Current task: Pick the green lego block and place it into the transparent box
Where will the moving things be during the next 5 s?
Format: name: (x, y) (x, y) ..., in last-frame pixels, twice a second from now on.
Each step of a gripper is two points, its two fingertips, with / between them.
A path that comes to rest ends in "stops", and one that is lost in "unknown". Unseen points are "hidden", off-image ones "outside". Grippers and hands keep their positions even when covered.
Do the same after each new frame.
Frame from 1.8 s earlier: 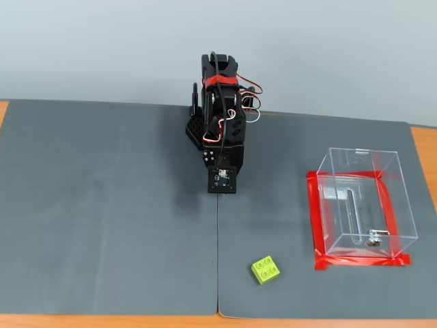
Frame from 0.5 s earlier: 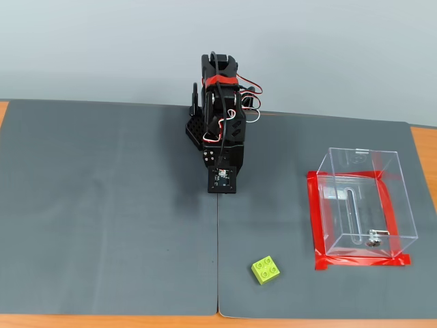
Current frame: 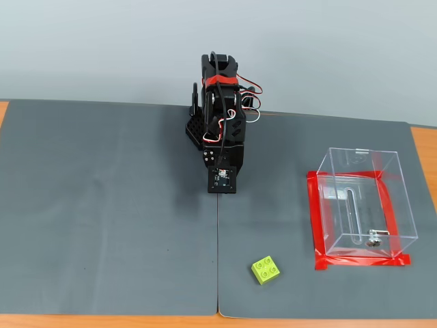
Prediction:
gripper: (223, 194)/(222, 194) (222, 194)/(222, 194) (222, 194)/(222, 194) (223, 191)/(223, 191) (228, 199)/(227, 199) (248, 222)/(247, 222) (272, 234)/(271, 234) (280, 243)/(278, 244) (277, 250)/(251, 262) (274, 254)/(250, 266) (278, 259)/(253, 271)

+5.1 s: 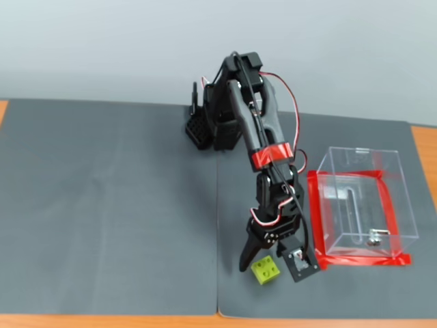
green lego block: (266, 270) (266, 270) (266, 270) (266, 270) (268, 269) (273, 264) (278, 258) (284, 250) (316, 225) (355, 198) (371, 184)
gripper: (277, 259)/(253, 271) (277, 262)/(253, 275) (276, 262)/(252, 275) (276, 262)/(252, 275) (276, 263)/(262, 270) (276, 263)/(266, 268) (279, 263)/(269, 269) (289, 247)/(278, 252) (315, 223)/(304, 229) (357, 196)/(350, 204) (369, 179)/(365, 188)

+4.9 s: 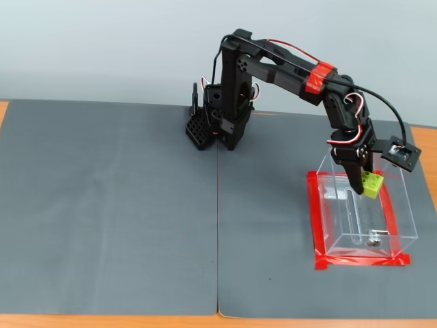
green lego block: (371, 184) (371, 184) (368, 204) (367, 220) stops
gripper: (369, 180)/(365, 189) (369, 177)/(365, 187) (371, 171)/(370, 174) (330, 168)/(330, 168) (258, 166)/(258, 166) (237, 175)/(236, 175) (229, 193)/(229, 193) (220, 202)/(220, 202) (221, 202)/(220, 202) (220, 193)/(220, 193) (223, 193)/(223, 193)

